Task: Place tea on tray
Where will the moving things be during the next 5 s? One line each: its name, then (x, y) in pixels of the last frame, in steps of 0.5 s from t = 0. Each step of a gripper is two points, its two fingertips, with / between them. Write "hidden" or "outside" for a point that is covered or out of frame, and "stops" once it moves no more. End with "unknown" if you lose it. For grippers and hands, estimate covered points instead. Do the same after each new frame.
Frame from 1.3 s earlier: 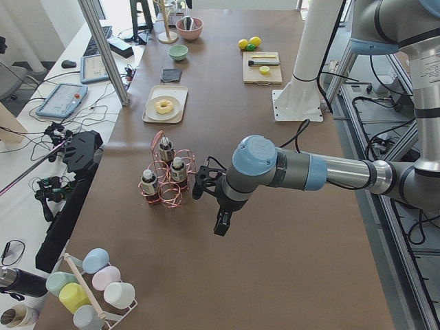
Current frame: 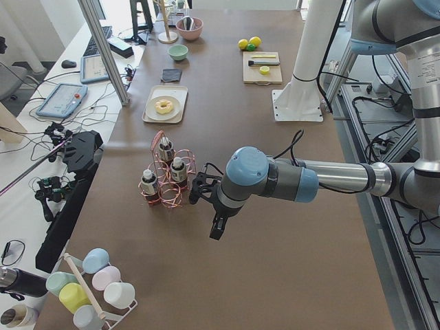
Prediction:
tea bottle with white cap: (179, 175) (179, 175) (179, 175) (179, 175) (179, 175) (179, 175) (179, 175) (179, 175) (179, 173) (177, 167) (175, 160)
robot's left gripper: (213, 233)/(221, 208) (214, 233)/(222, 209) (208, 228)/(218, 204) (195, 208)/(204, 186) (181, 181)/(191, 162) (174, 170)/(184, 153) (174, 168)/(183, 154) (175, 167)/(181, 158) (175, 167)/(180, 159) (176, 163)/(179, 158) (171, 150)/(175, 144)

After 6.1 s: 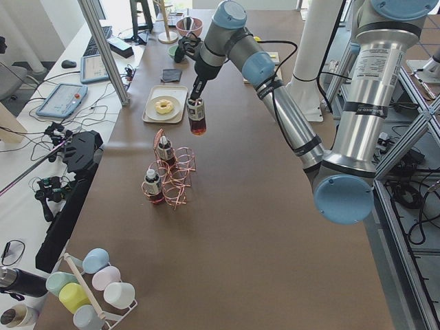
tea bottle with white cap: (197, 115) (204, 103) (211, 91) (217, 84) (221, 87) (224, 90) stops
robot's left gripper: (193, 100)/(195, 94) (207, 78)/(208, 73) (214, 65)/(215, 61) (215, 74)/(215, 70) (221, 78)/(221, 74) (223, 79)/(224, 76) (224, 80)/(225, 72) (220, 79)/(221, 68) (211, 94)/(215, 82) (208, 106)/(213, 95) (206, 115)/(211, 104)
robot's right gripper: (230, 5)/outside (229, 5)/outside (227, 6)/(223, 1) (226, 7)/(222, 2) (225, 8)/(221, 3) (225, 7)/(221, 3) (225, 8)/(221, 4) (220, 13)/(217, 10) (217, 30)/(215, 27) (218, 53)/(217, 49) (223, 63)/(222, 58)

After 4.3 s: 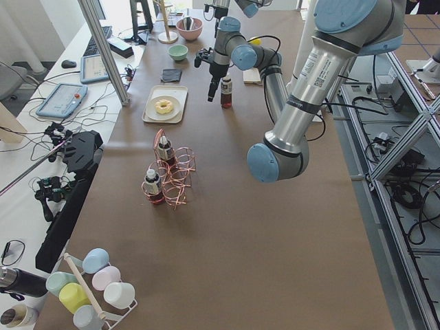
tea bottle with white cap: (226, 91) (226, 91) (226, 91) (226, 91) (226, 91) (225, 90) (217, 88) (209, 85) (198, 82) (184, 80) (169, 78)
robot's left gripper: (210, 102)/(214, 91) (207, 111)/(212, 100) (205, 122)/(210, 111) (205, 130)/(211, 117) (205, 129)/(211, 115) (206, 128)/(212, 114) (206, 128)/(212, 115) (206, 129)/(212, 116) (210, 132)/(216, 118) (213, 130)/(218, 116) (213, 129)/(218, 115)
robot's right gripper: (218, 45)/(217, 42) (221, 60)/(221, 56) (224, 68)/(224, 62) (228, 76)/(227, 69) (229, 79)/(229, 72) (229, 80)/(229, 74) (228, 80)/(228, 76) (219, 75)/(219, 72) (193, 68)/(193, 64) (170, 64)/(171, 61) (166, 65)/(166, 62)

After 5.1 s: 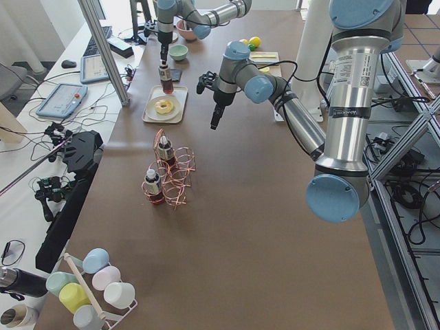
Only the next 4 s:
robot's left gripper: (213, 129)/(219, 115) (213, 129)/(219, 116) (213, 130)/(218, 116) (213, 129)/(218, 115) (210, 129)/(215, 115) (201, 156)/(208, 138) (202, 202)/(212, 181) (215, 236)/(222, 211) (220, 244)/(226, 218)
robot's right gripper: (165, 66)/(166, 63) (165, 67)/(166, 64) (166, 68)/(166, 65) (166, 69)/(167, 63) (174, 53)/(175, 46) (193, 29)/(192, 22) (208, 11)/(204, 5) (217, 1)/outside (219, 3)/outside

